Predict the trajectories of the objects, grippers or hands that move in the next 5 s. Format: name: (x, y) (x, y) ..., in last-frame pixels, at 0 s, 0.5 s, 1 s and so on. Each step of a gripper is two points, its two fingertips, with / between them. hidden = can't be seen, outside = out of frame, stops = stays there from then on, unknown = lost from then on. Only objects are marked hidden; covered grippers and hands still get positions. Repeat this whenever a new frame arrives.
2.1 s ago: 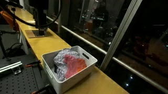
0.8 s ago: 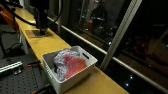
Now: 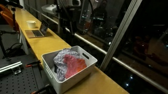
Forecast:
pink and orange cloth: (74, 66) (74, 66) (75, 68) (75, 68) (74, 64) (70, 47) (65, 30) (61, 28) (57, 27) (56, 39) (57, 49)
grey and white patterned cloth: (65, 63) (65, 63) (64, 64) (64, 64) (64, 61) (60, 48) (56, 32) (52, 31) (49, 29) (48, 40) (49, 49)
gripper: (73, 38)/(65, 34) (77, 53)/(70, 49) (73, 65)/(68, 59) (71, 68)/(69, 65) (72, 57)/(71, 57) (70, 37)/(70, 37) (61, 13)/(61, 13) (50, 1)/(50, 1) (54, 15)/(54, 15) (55, 32)/(55, 32) (57, 34)/(53, 33)

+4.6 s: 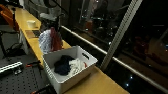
pink and orange cloth: (56, 42) (57, 51) (57, 51) (57, 51) (57, 51) (57, 51) (57, 51) (57, 51) (57, 51) hidden hidden
grey and white patterned cloth: (48, 42) (49, 51) stops
navy cloth: (64, 65) (64, 65) (64, 65) (64, 65) (64, 65) (64, 66) (63, 66) (61, 65) (60, 59) (58, 46) (57, 36)
off-white cloth: (76, 68) (76, 68) (76, 68) (76, 68) (76, 68) (75, 69) (74, 69) (72, 67) (69, 56) (65, 35) (59, 21)
gripper: (55, 34)/(54, 34) (59, 33)/(54, 32) (73, 39)/(64, 37) (81, 55)/(73, 52) (83, 63)/(75, 60) (80, 70)/(73, 66) (78, 71)/(74, 68) (74, 66)/(73, 65) (71, 49)/(70, 49) (67, 26)/(66, 26) (57, 9)/(56, 9)

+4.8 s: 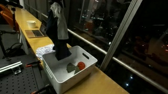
navy cloth: (57, 36) (55, 36) (54, 36) (52, 37) (52, 37) (53, 39) (54, 42) (54, 44) (54, 47) (54, 48) (54, 49)
off-white cloth: (60, 21) (58, 20) (55, 18) (52, 17) (52, 18) (56, 23) (61, 30) (60, 34) (57, 39) (55, 42) (53, 44)
gripper: (61, 13)/(60, 13) (55, 9)/(54, 9) (57, 13)/(56, 13) (54, 12)/(53, 12) (54, 12)/(53, 12) (57, 14)/(56, 14) (63, 23)/(63, 23) (63, 34)/(62, 34) (58, 37)/(56, 36) (60, 35)/(54, 33) (69, 35)/(61, 34)

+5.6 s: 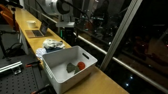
plush carrot with green leaves: (77, 68) (77, 68) (77, 68) (77, 68) (77, 68) (76, 68) (75, 66) (73, 54) (67, 38) (57, 24) (54, 29)
gripper: (75, 41)/(66, 41) (81, 46)/(71, 45) (86, 53)/(77, 51) (87, 61)/(79, 58) (85, 65)/(77, 62) (82, 66)/(77, 64) (80, 65)/(78, 64) (80, 53)/(78, 52) (69, 31)/(68, 31) (62, 21)/(61, 22) (59, 23)/(56, 23)

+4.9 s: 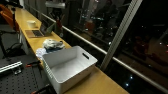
plush carrot with green leaves: (55, 27) (53, 39) (54, 45) (54, 45) (54, 45) (54, 45) (54, 45) (54, 45) (54, 45) (54, 45) (55, 47)
gripper: (60, 24)/(57, 24) (62, 19)/(53, 17) (71, 15)/(56, 13) (70, 16)/(55, 14) (68, 17)/(55, 16) (64, 24)/(54, 23) (62, 33)/(55, 32) (61, 35)/(53, 34) (58, 36)/(51, 34) (60, 42)/(53, 41) (61, 47)/(54, 46)

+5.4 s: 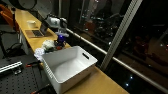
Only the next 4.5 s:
off-white cloth: (51, 45) (51, 45) (51, 46) (52, 47) (57, 44) (63, 39) (69, 38) (72, 42) (69, 56) (66, 67)
plush carrot with green leaves: (56, 49) (56, 48) (56, 48) (56, 45) (59, 33) (65, 18) (73, 14) (77, 22) (74, 52) (71, 76)
gripper: (61, 50)/(57, 49) (61, 47)/(59, 47) (62, 47)/(61, 47) (62, 44)/(60, 44) (64, 33)/(62, 33) (75, 4)/(72, 5) outside (84, 23)/(82, 23) (78, 49)/(74, 49) (77, 41)/(67, 41)

